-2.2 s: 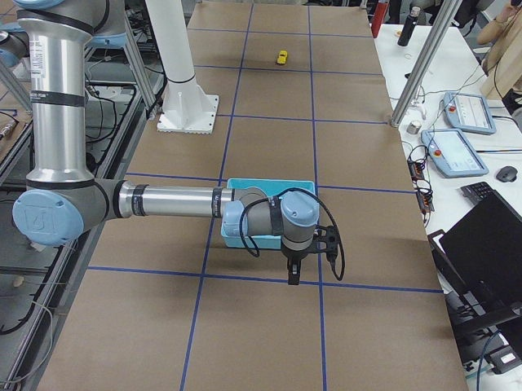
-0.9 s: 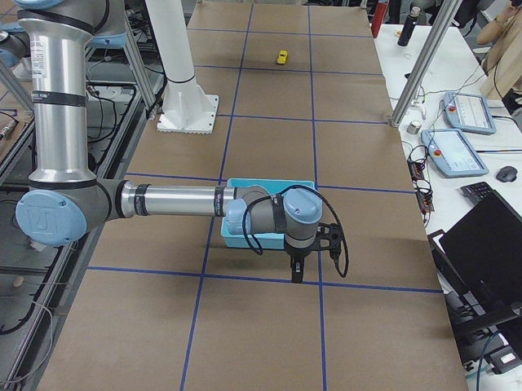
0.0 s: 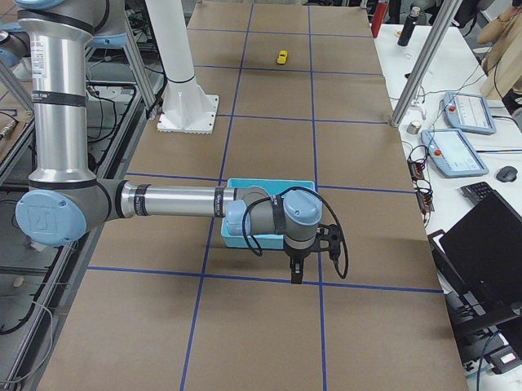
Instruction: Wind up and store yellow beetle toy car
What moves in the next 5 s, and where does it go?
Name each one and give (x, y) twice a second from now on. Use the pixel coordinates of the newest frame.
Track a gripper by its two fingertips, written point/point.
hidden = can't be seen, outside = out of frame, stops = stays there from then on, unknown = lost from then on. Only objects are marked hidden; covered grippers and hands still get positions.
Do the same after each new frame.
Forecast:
robot's left gripper: outside outside/(288, 3) (289, 15)/(279, 20) (290, 26)/(275, 29) (286, 38)/(270, 39) (287, 46)/(272, 46) (287, 52)/(272, 52) (287, 56)/(272, 56) stops
robot's right gripper: (295, 251)/(295, 279) (294, 254)/(293, 282) (296, 254)/(295, 282) (297, 252)/(297, 281) (296, 253)/(295, 282) (293, 251)/(292, 280) (290, 257)/(288, 285) (290, 260)/(288, 288) (292, 257)/(290, 286) (294, 249)/(294, 277) (296, 238)/(297, 265)

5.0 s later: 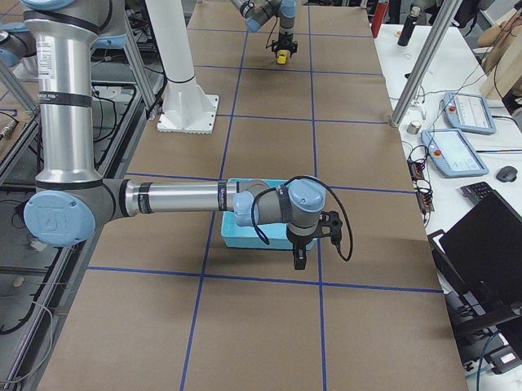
robot's right gripper: (296, 239)/(297, 266) (297, 231)/(300, 257) (302, 221)/(306, 247) (301, 220)/(306, 245) (296, 230)/(299, 256) (293, 246)/(293, 273) (294, 249)/(294, 276) (295, 248)/(295, 276) stops

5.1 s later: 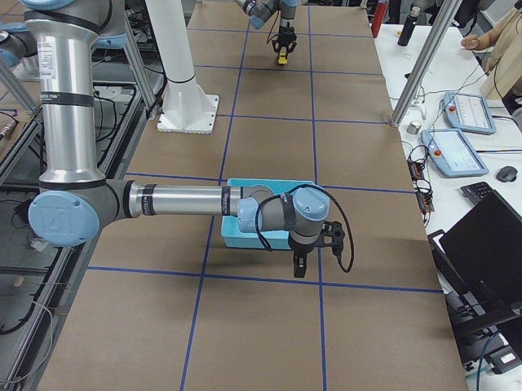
yellow beetle toy car: (282, 57) (282, 57) (281, 56) (281, 55) (280, 53) (279, 52) (279, 52) (279, 61) (280, 69) (283, 94) (286, 118)
robot's left gripper: (280, 62)/(280, 62) (279, 61)/(279, 61) (279, 59)/(279, 59) (277, 58)/(277, 58) (278, 58)/(278, 58) (278, 56)/(278, 56) (276, 55)/(276, 55) (275, 54)/(274, 54) (281, 50)/(267, 49) (282, 49)/(268, 49) (284, 46)/(270, 46)

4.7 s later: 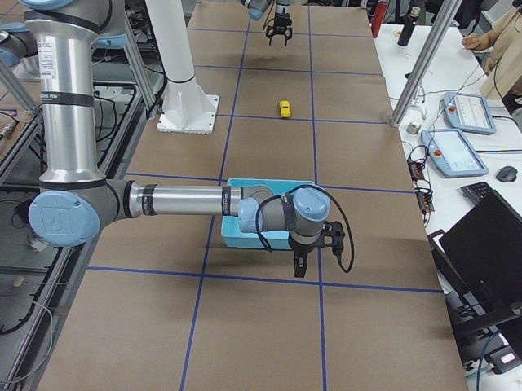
yellow beetle toy car: (285, 108) (287, 125) (288, 132) (288, 134) (288, 134) (288, 134) hidden hidden hidden (288, 134) (288, 134)
robot's left gripper: (282, 49)/(268, 48) (286, 42)/(273, 43) (292, 29)/(283, 33) (294, 13)/(290, 19) outside/(289, 5) outside/(284, 4) stops
robot's right gripper: (298, 246)/(297, 273) (298, 245)/(297, 273) (299, 244)/(299, 271) (309, 226)/(313, 251) (316, 199)/(326, 221) (312, 175)/(325, 194) (301, 158)/(315, 174) (293, 141)/(308, 154) (279, 123)/(296, 132) (283, 124)/(301, 128) (279, 127)/(298, 129)

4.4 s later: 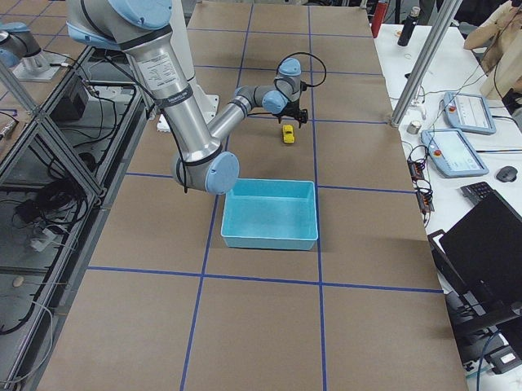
yellow beetle toy car: (288, 134) (288, 134) (288, 134) (288, 134) (288, 134) (288, 133) (286, 131) (280, 157) (274, 190) (269, 219) (271, 218)
robot's right gripper: (282, 124)/(301, 128) (280, 126)/(298, 129) (278, 127)/(297, 128) (280, 130)/(298, 130) (282, 133)/(300, 133) (285, 134)/(295, 134) (283, 130)/(293, 132) (270, 154)/(281, 155) (256, 197)/(269, 198) (264, 218)/(276, 219) (268, 218)/(280, 219)

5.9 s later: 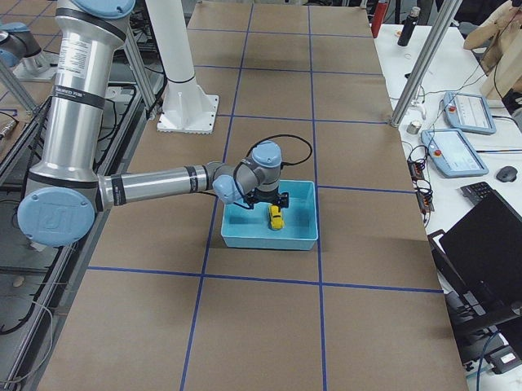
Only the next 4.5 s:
robot's right gripper: (255, 208)/(279, 211) (241, 233)/(264, 247) (252, 256)/(260, 287) (260, 269)/(252, 301) (265, 288)/(259, 321) (269, 286)/(265, 320) (268, 287)/(263, 321) (268, 287)/(264, 320) (268, 296)/(264, 329) (272, 297)/(270, 331)

